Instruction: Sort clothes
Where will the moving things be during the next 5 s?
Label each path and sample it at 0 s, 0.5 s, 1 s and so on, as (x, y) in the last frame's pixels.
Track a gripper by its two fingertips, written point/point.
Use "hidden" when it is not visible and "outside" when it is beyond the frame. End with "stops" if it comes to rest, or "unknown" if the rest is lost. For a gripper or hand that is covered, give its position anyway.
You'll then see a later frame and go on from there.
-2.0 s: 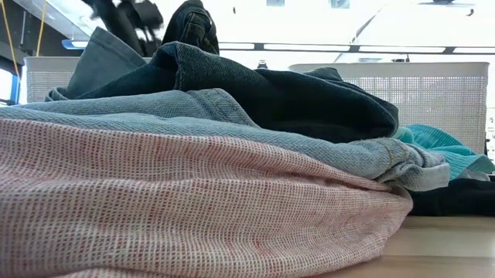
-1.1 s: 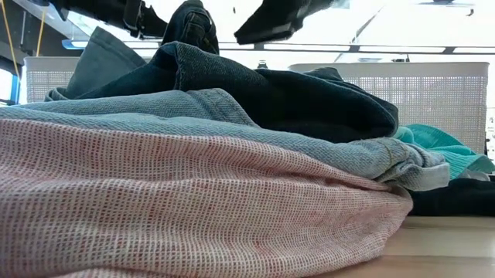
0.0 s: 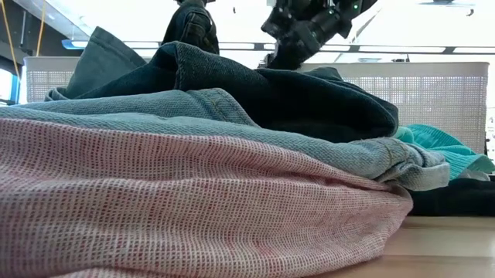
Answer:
white garment: hidden hidden hidden hidden (270, 41) (297, 39) (315, 39) (341, 39) (322, 30) (200, 18) (147, 23)
turquoise garment: (433, 153) (433, 153) (433, 153) (435, 153) (446, 154) (452, 154) stops
dark jeans: (244, 89) (244, 89) (244, 89) (247, 89) (258, 88) (263, 87) stops
grey-blue garment: (101, 73) (101, 73) (101, 73) (96, 69) (72, 55) (54, 56) stops
light blue jeans: (224, 135) (224, 135) (224, 135) (227, 139) (236, 147) (241, 143) stops
pink woven cloth: (186, 204) (186, 204) (186, 204) (187, 205) (192, 210) (196, 208) stops
left gripper: (197, 15)/(203, 12) (193, 19)/(197, 15) (189, 22)/(192, 18) (186, 25)/(188, 20) outside outside outside outside outside outside outside
right gripper: (254, 81)/(263, 90) (249, 91)/(257, 97) (245, 100)/(252, 104) (241, 108)/(247, 110) outside outside outside outside outside outside (337, 4)/(350, 21)

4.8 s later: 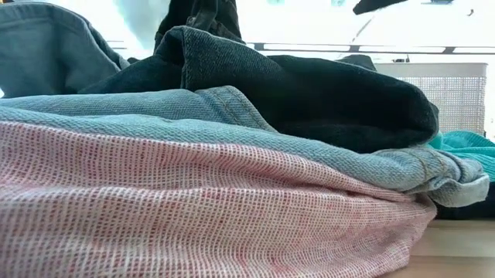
turquoise garment: (452, 154) (452, 154) (452, 154) (452, 154) (452, 154) (452, 154) (452, 154) (452, 154) (437, 135) (400, 87) (371, 49)
left gripper: outside (159, 85)/(170, 79) (148, 88)/(162, 83) (150, 92)/(164, 87) (160, 91)/(173, 82) (170, 62)/(178, 50) (171, 31)/(173, 24) (177, 27)/(179, 23) (178, 34)/(180, 29) outside outside
right gripper: (344, 0)/(353, 12) (327, 10)/(344, 34) (325, 13)/(343, 39) (321, 22)/(339, 44) (315, 32)/(334, 50) (315, 34)/(332, 51) (303, 11)/(314, 36) (344, 1)/(358, 41) (391, 2)/(411, 90) outside outside

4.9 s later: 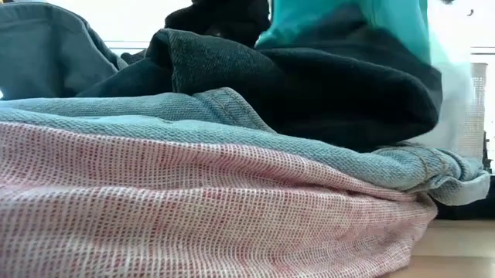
turquoise garment: (370, 48) (376, 51) (381, 54) (381, 54) (302, 26) (152, 29) (126, 32) hidden hidden hidden hidden
dark jeans: (268, 83) (274, 83) (278, 83) (278, 83) (271, 80) stops
left gripper: outside outside outside outside outside outside outside (174, 93)/(186, 86) (174, 96)/(186, 90) (167, 91)/(179, 85) (159, 85)/(170, 79)

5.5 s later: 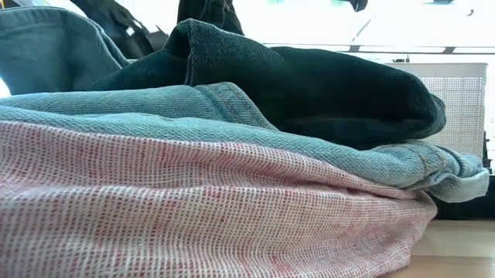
dark jeans: (271, 82) (271, 82) (271, 82) (271, 82) (271, 82) (266, 80) (245, 69) (207, 42) (244, 45) (324, 62) (353, 95)
grey-blue garment: (58, 56) (58, 56) (58, 56) (58, 56) (58, 56) (55, 55) (39, 50) (36, 41) (64, 64) (134, 96) (166, 107)
light blue jeans: (241, 138) (241, 138) (241, 138) (241, 138) (241, 138) (239, 138) (229, 134) (224, 130) stops
pink woven cloth: (196, 208) (196, 208) (196, 208) (196, 208) (196, 208) (194, 208) (184, 208) (179, 208) stops
left gripper: (174, 93)/(186, 86) (159, 85)/(170, 79) (161, 81)/(174, 73) (160, 63)/(170, 54) (160, 46)/(166, 34) (156, 32)/(160, 19) (138, 31)/(145, 21) outside (158, 29)/(155, 17) (167, 25)/(164, 15) (173, 17)/(171, 7)
right gripper: outside (294, 0)/(299, 13) (284, 5)/(292, 28) (276, 17)/(287, 38) (268, 29)/(282, 49) (261, 39)/(276, 56) (254, 42)/(264, 50) outside outside outside (391, 97)/(401, 99)

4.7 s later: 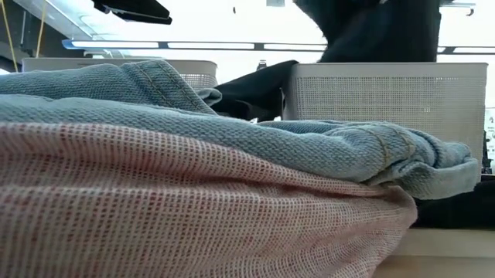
dark jeans: (356, 68) (352, 109) (352, 114) (350, 114) (348, 114) (348, 114) (349, 109) (355, 104) (365, 118) (367, 122) (367, 122)
grey-blue garment: (166, 107) (166, 107) (166, 108) (166, 108) (166, 111) (166, 111) (168, 113) (170, 117) stops
white mesh basket: (386, 124) (386, 124) (384, 121) (379, 123) stops
left gripper: (172, 22)/(169, 13) (174, 14)/(172, 4) (174, 14)/(172, 3) (172, 20)/(171, 9) (172, 21)/(171, 9) (174, 26)/(175, 15) stops
right gripper: outside (391, 97)/(401, 99) (380, 93)/(398, 97) (316, 50)/(328, 59) (266, 65)/(271, 70) (256, 80)/(267, 91) (261, 104)/(268, 107) outside (383, 104)/(393, 107) (362, 103)/(372, 105) (333, 101)/(343, 103)

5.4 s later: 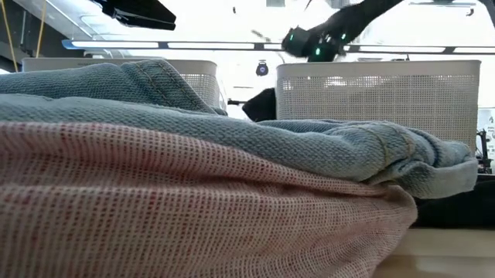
dark jeans: (367, 122) (374, 122) (382, 122) (383, 121) (380, 119) stops
left gripper: (175, 28)/(176, 18) (174, 31)/(174, 22) (172, 35)/(173, 25) outside outside outside (272, 147)/(285, 141) (262, 147)/(271, 144) (240, 133)/(245, 132) (211, 96)/(217, 94) (183, 59)/(188, 56)
right gripper: (308, 99)/(319, 102) (337, 103)/(349, 105) (367, 107)/(379, 108) outside outside outside outside outside outside outside outside

